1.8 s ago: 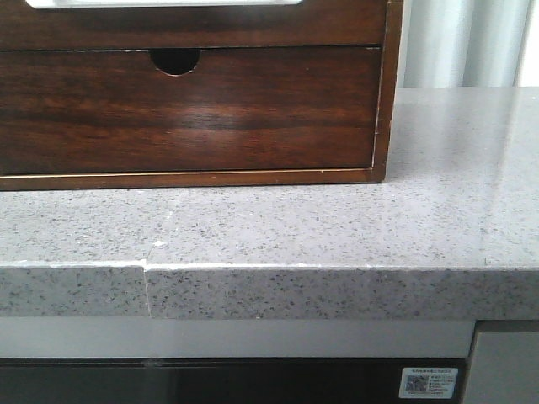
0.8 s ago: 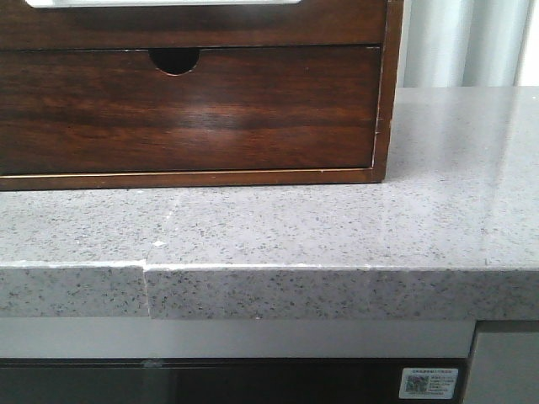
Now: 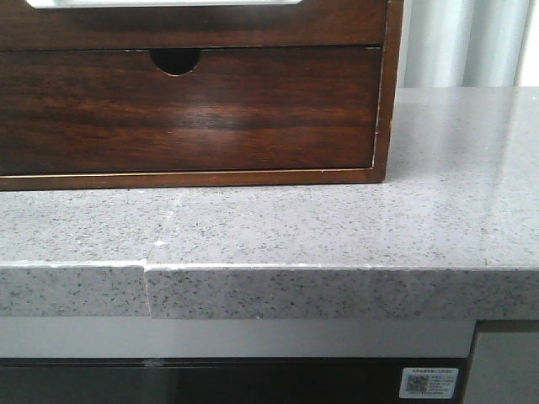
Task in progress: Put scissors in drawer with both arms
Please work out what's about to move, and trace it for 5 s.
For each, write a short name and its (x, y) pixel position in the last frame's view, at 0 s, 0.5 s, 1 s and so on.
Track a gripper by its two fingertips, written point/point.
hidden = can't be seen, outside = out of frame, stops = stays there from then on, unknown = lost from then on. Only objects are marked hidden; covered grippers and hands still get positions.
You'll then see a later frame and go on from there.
wooden drawer with white handle: (190, 24) (190, 24) (190, 24) (190, 24) (190, 24) (190, 24) (190, 24) (190, 24) (190, 24) (196, 27) (220, 40)
left gripper: outside outside outside outside outside outside (69, 57)/(63, 48) (94, 28)/(86, 21) (97, 9)/(90, 3) (92, 3)/(86, 0) outside

